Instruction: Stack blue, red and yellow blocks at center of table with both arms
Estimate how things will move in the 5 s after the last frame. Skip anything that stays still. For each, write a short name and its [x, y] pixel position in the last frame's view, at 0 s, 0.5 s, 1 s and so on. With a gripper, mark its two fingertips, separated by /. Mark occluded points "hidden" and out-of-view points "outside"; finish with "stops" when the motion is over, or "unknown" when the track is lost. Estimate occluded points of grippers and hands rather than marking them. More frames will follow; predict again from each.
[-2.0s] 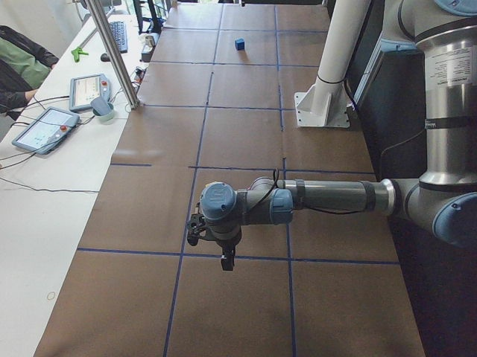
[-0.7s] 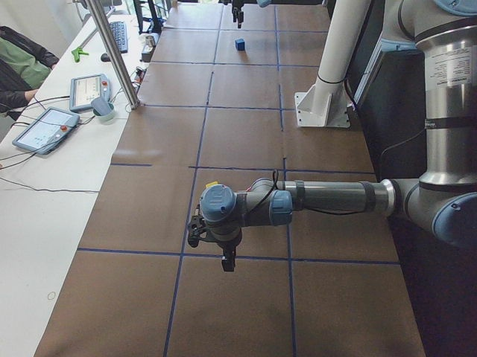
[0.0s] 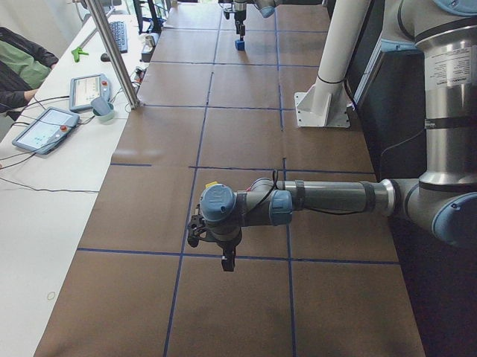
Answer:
blue block: [240, 45] [239, 45] [238, 45] [235, 62] [230, 88] [234, 98] [237, 106] stops
robot's left gripper: [233, 266]/[235, 238] [233, 266]/[235, 239] [232, 265]/[235, 238] [232, 264]/[235, 237] [232, 265]/[235, 237] [232, 265]/[235, 238] [233, 265]/[235, 238] [232, 265]/[235, 238] [230, 260]/[234, 233] [213, 247]/[220, 221] [199, 236]/[208, 211]
robot's right gripper: [244, 46]/[241, 40] [244, 51]/[240, 45] [240, 51]/[238, 48] [232, 65]/[232, 62] [228, 91]/[230, 86] [232, 106]/[234, 100] [235, 109]/[237, 103] [230, 104]/[232, 95] [214, 76]/[216, 68] [211, 38]/[208, 31] [231, 10]/[226, 4]

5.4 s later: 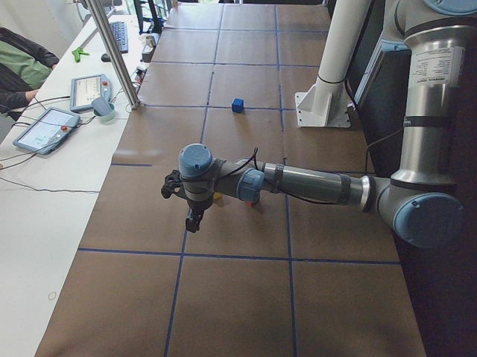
red block: [250, 196] [250, 196] [250, 196] [250, 196] [250, 196] [250, 196] [250, 196] [250, 196] [250, 193] [250, 190] [242, 169]
robot's left gripper: [197, 229]/[208, 206] [206, 205]/[213, 184] [216, 196]/[222, 178] [224, 195]/[229, 177] [240, 189]/[248, 173] [239, 190]/[250, 175] [239, 195]/[251, 180] [242, 201]/[253, 186] [245, 204]/[256, 190] [247, 198]/[253, 189] [240, 172]/[242, 163]

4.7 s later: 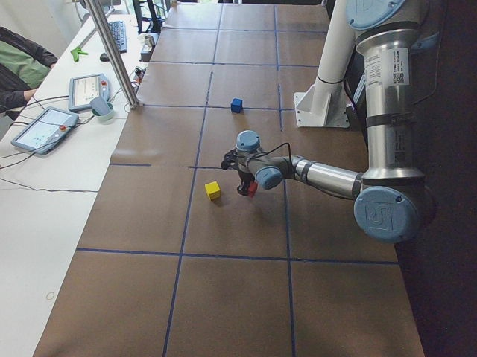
red block: [250, 189] [237, 156] [238, 128] [240, 101] [240, 92] [240, 94] [238, 97] stops
robot's left gripper: [246, 191]/[251, 181] [235, 156]/[236, 146] [238, 113]/[239, 105] [238, 97]/[238, 91] [240, 99]/[242, 92] [239, 101]/[240, 95] [236, 103]/[238, 97] [233, 104]/[235, 98] [234, 104]/[236, 97] [234, 104]/[236, 96] [230, 101]/[233, 89]

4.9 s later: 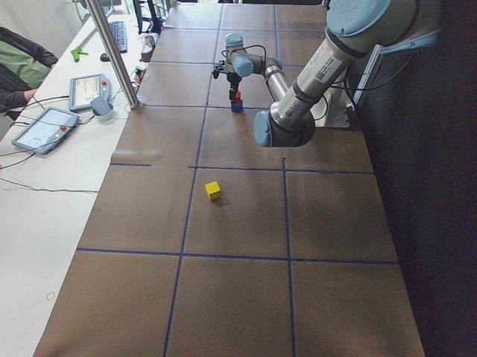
yellow block: [213, 190] [213, 190] [213, 190] [213, 190] [213, 190] [213, 190] [213, 190] [214, 190] [214, 181] [215, 151] [218, 125]
robot's left gripper: [232, 103]/[235, 92] [225, 105]/[227, 91] [216, 139]/[217, 124] [219, 182]/[218, 165] [220, 195]/[216, 177] [215, 198]/[211, 181] [213, 202]/[210, 185] [215, 201]/[211, 185] [215, 196]/[214, 187] [213, 172]/[213, 162] [216, 123]/[216, 115]

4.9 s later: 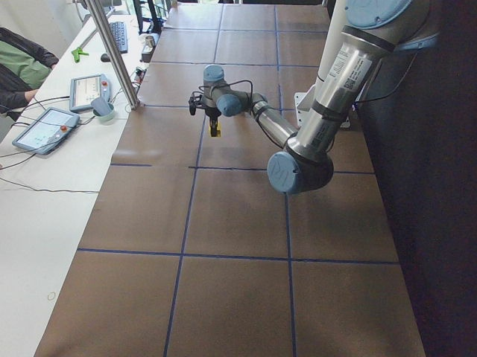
yellow block: [215, 129] [223, 114] [231, 99] [236, 89] [236, 89] [236, 89] [236, 89] hidden hidden hidden hidden
robot's left gripper: [214, 136]/[214, 128] [223, 100]/[223, 93] [233, 96]/[235, 90] [234, 95]/[235, 89] [234, 95]/[235, 88] [234, 95]/[235, 89] [233, 96]/[234, 89] [233, 95]/[235, 85] [226, 92]/[228, 80] [211, 128]/[218, 115] [197, 188]/[209, 170]

